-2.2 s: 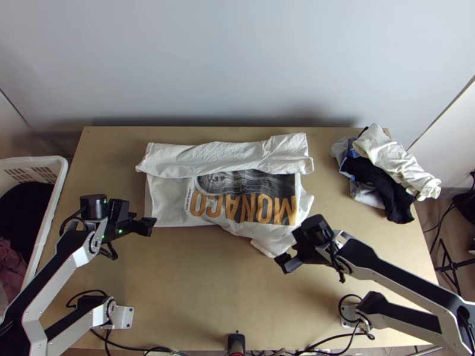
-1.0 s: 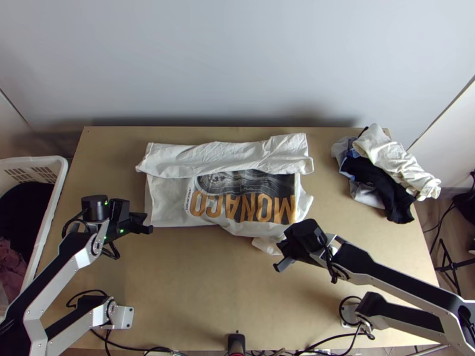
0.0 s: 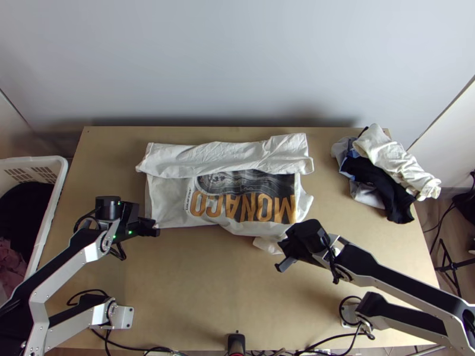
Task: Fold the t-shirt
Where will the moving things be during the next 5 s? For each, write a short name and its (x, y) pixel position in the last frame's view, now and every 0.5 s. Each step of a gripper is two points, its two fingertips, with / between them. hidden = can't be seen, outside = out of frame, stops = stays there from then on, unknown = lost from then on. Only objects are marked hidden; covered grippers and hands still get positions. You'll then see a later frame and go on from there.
white Monaco t-shirt: (233, 188) (231, 182) (229, 177) (226, 171) (229, 171) stops
robot's left gripper: (152, 222)/(155, 223) (145, 204)/(145, 204) (142, 197)/(142, 197) (129, 171)/(129, 171) (142, 163)/(142, 163) (148, 160)/(148, 160) (147, 167)/(155, 165) (138, 165)/(157, 160) (132, 175)/(151, 170) (134, 177)/(151, 170) (142, 176)/(158, 168)
robot's right gripper: (278, 245)/(278, 244) (280, 237)/(280, 236) (285, 200)/(285, 199) (289, 178)/(289, 178) (293, 170)/(293, 170) (291, 163)/(291, 163) (288, 169)/(290, 168) (284, 170)/(306, 162) (294, 171)/(318, 161) (293, 175)/(318, 163) (295, 175)/(321, 163)

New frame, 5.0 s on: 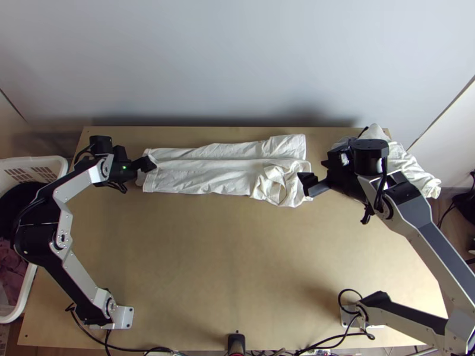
white Monaco t-shirt: (231, 171) (234, 171) (221, 176) (206, 182) (209, 182) (218, 180) (225, 178) (233, 176) (238, 175) (241, 174) (242, 174)
robot's left gripper: (142, 176)/(158, 168) (163, 176)/(165, 174) (153, 178)/(155, 178) (127, 197)/(129, 196) (137, 194)/(139, 194) (161, 187)/(162, 187) (184, 180)/(185, 180) (208, 175)/(209, 175) (238, 176)/(239, 176) (254, 172)/(255, 172) (250, 167)/(266, 167)
robot's right gripper: (295, 175)/(321, 163) (301, 177)/(328, 166) (303, 178)/(329, 167) (299, 178)/(325, 167) (295, 182)/(321, 171) (294, 186)/(320, 175) (294, 191)/(319, 181) (294, 196)/(319, 187) (296, 203)/(321, 195) (298, 208)/(323, 201) (299, 211)/(323, 204)

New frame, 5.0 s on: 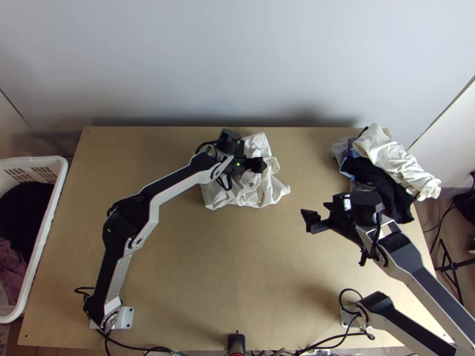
robot's left gripper: (250, 167)/(266, 167) (249, 154)/(268, 152) (251, 145)/(270, 140) (219, 143)/(238, 137) (214, 154)/(216, 154) (213, 162)/(213, 162) (208, 163)/(208, 163) (218, 176)/(218, 176) (214, 192)/(214, 192) (209, 188)/(209, 188) (207, 193)/(207, 193)
robot's right gripper: (299, 211)/(323, 204) (296, 212)/(320, 205) (294, 215)/(318, 207) (290, 205)/(314, 196) (270, 178)/(274, 177) (245, 165)/(245, 165) (225, 179)/(225, 179) (235, 178)/(235, 178) (237, 172)/(237, 172) (251, 168)/(251, 168) (275, 172)/(275, 172)

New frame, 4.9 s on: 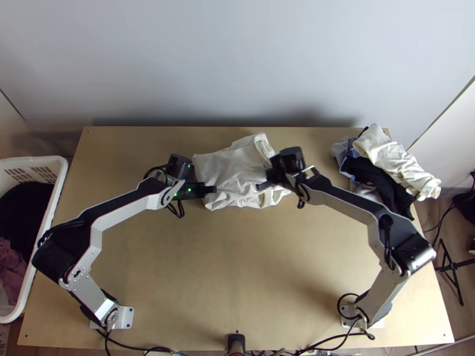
white Monaco t-shirt: (240, 174) (240, 174) (240, 174) (240, 174) (240, 174) (240, 174) (240, 174) (251, 175) (264, 172) (284, 149) (303, 127)
robot's left gripper: (207, 192)/(207, 192) (203, 192)/(203, 192) (186, 186)/(203, 186) (165, 183)/(185, 183) (149, 182)/(169, 180) (138, 181)/(158, 177) (131, 184)/(150, 180) (129, 188)/(147, 183) (127, 187)/(145, 183) (129, 190)/(147, 186) (129, 191)/(146, 186)
robot's right gripper: (268, 172)/(268, 172) (300, 172)/(300, 172) (284, 181)/(295, 175) (261, 201)/(277, 178) (249, 218)/(257, 192) (243, 216)/(248, 192) (239, 207)/(244, 185) (248, 194)/(249, 191) (273, 189)/(274, 186) (280, 139)/(282, 137) (305, 110)/(307, 108)

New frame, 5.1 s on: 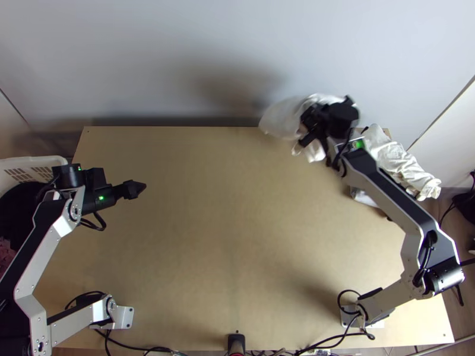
white Monaco t-shirt: (307, 122) (344, 99) (390, 94) (416, 110) (417, 133) (402, 150) (399, 153) stops
robot's left gripper: (129, 192)/(147, 187) (132, 200)/(149, 195) (133, 203)/(150, 198) (134, 205)/(152, 200) (134, 207)/(152, 202) (133, 210)/(150, 205) (128, 213)/(146, 207) (122, 215)/(140, 209) (115, 217)/(134, 211) (108, 222)/(129, 219) (97, 211)/(120, 210)
robot's right gripper: (313, 104)/(316, 102) (352, 81)/(356, 79) (402, 73)/(405, 71) (438, 85)/(442, 83) (438, 112)/(442, 110) (398, 153)/(401, 152) (386, 165)/(396, 162) (366, 172)/(395, 165) (349, 194)/(381, 186) (348, 216)/(379, 213) (353, 209)/(382, 210)

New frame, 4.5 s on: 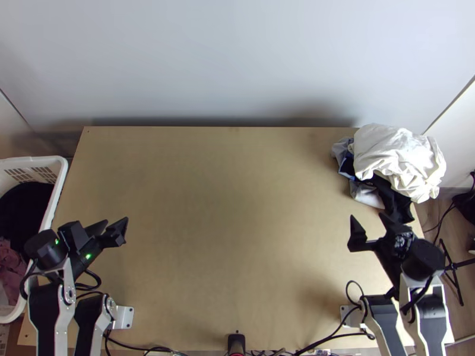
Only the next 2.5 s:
robot's left gripper: (108, 222)/(129, 219) (97, 211)/(120, 210) (93, 207)/(118, 208) (99, 217)/(124, 216) (95, 222)/(121, 219) (95, 222)/(120, 219)
robot's right gripper: (348, 216)/(379, 213) (353, 209)/(382, 210) (347, 212)/(375, 211) (340, 218)/(367, 216) stops

